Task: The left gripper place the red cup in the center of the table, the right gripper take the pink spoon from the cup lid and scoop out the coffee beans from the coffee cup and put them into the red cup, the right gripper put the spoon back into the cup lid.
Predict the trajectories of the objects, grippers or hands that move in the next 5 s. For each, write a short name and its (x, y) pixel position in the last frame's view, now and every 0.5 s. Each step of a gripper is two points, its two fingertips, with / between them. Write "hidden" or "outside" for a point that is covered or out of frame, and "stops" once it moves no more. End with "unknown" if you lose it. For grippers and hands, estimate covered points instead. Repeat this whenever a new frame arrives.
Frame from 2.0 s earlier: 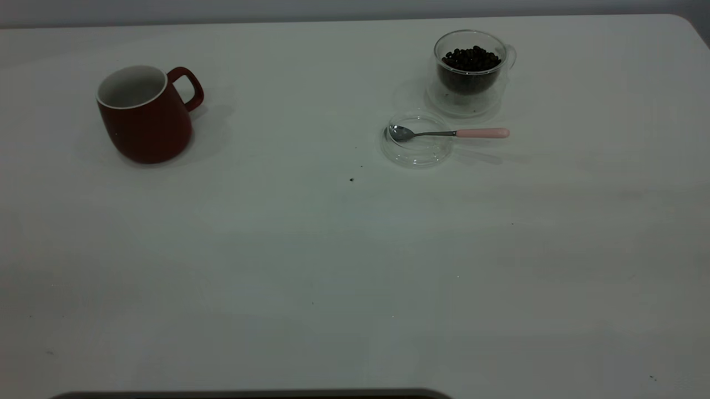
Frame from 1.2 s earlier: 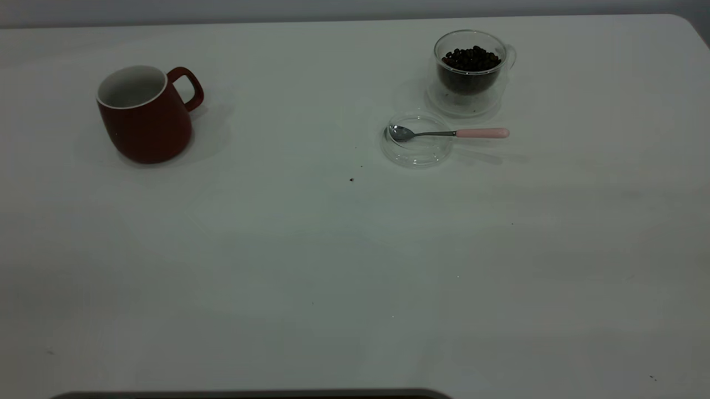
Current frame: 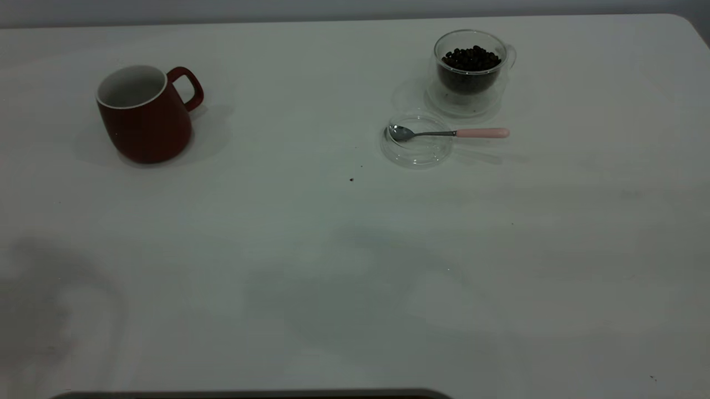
red cup: (148, 113) (148, 113) (146, 112) (184, 113) (262, 113) (314, 112) stops
robot's left gripper: outside outside (55, 61)/(60, 101) (109, 90)/(108, 129) (214, 90)/(217, 131) (254, 86)/(269, 125) outside outside outside outside outside

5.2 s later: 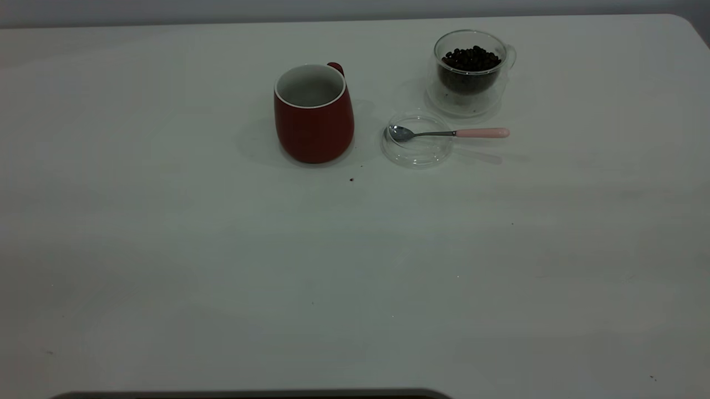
robot's right gripper: outside outside outside outside outside outside outside outside (559, 90)/(600, 131) (527, 120)/(559, 161) (503, 116)/(528, 154)

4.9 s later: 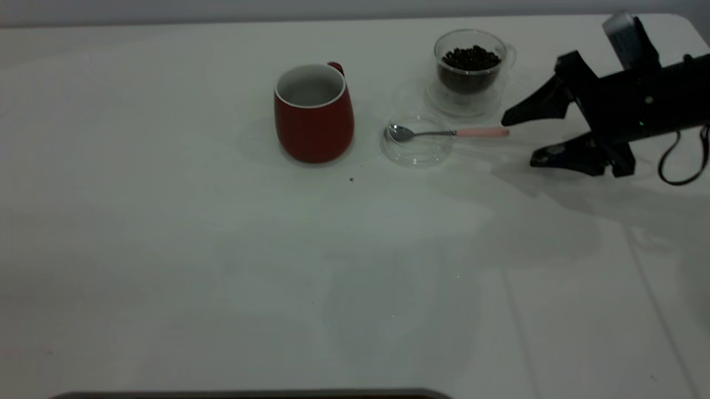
pink-handled spoon: (448, 133) (448, 133) (447, 133) (442, 126) (447, 114) (486, 38) (512, 16) (516, 38) (518, 53) stops
robot's right gripper: (506, 119)/(532, 158) (480, 107)/(503, 144) (472, 109)/(490, 140) (477, 118)/(484, 130) (489, 105)/(492, 111) (530, 16)/(534, 23) outside (564, 23)/(568, 28) (561, 38)/(564, 44) (558, 43)/(562, 50) (564, 40)/(567, 48)

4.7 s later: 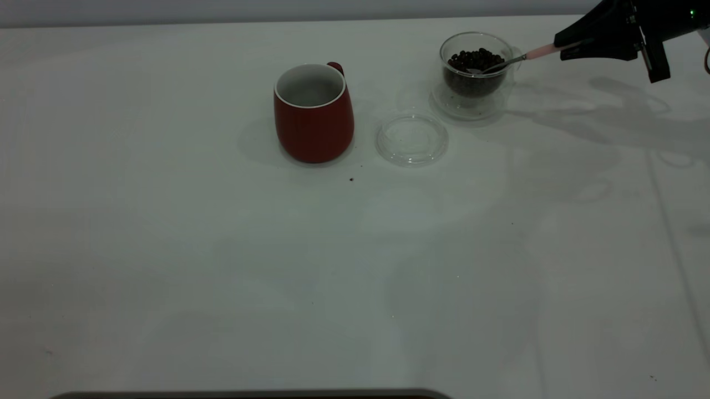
pink-handled spoon: (518, 59) (523, 53) (525, 46) (525, 40) (453, 42) (387, 55) (371, 47) (375, 54) (406, 30) (472, 113) (467, 123)
robot's right gripper: (559, 45)/(562, 52) (565, 43)/(567, 50) (578, 33)/(579, 42) (572, 31)/(573, 39) (497, 32)/(499, 41) (433, 44)/(436, 52) (422, 38)/(424, 43) (424, 43)/(426, 46) (466, 19)/(468, 26) (518, 107)/(521, 114) (507, 114)/(510, 121)

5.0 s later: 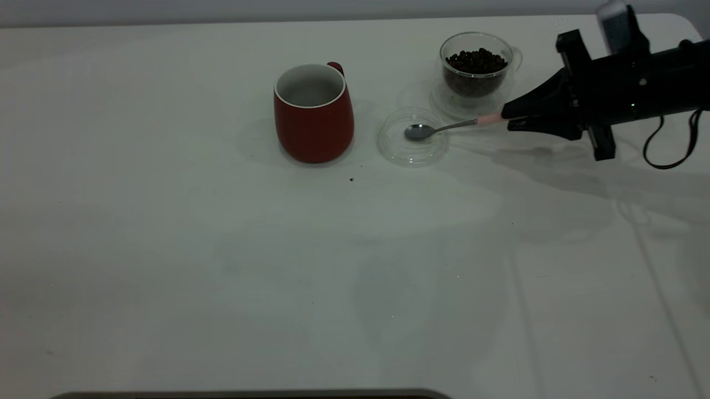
pink-handled spoon: (467, 123) (452, 124) (440, 126) stops
robot's right gripper: (507, 114)/(510, 121) (479, 121)/(482, 127) (476, 111)/(485, 131) (480, 113)/(497, 146) (579, 91)/(611, 121) outside outside outside outside outside outside

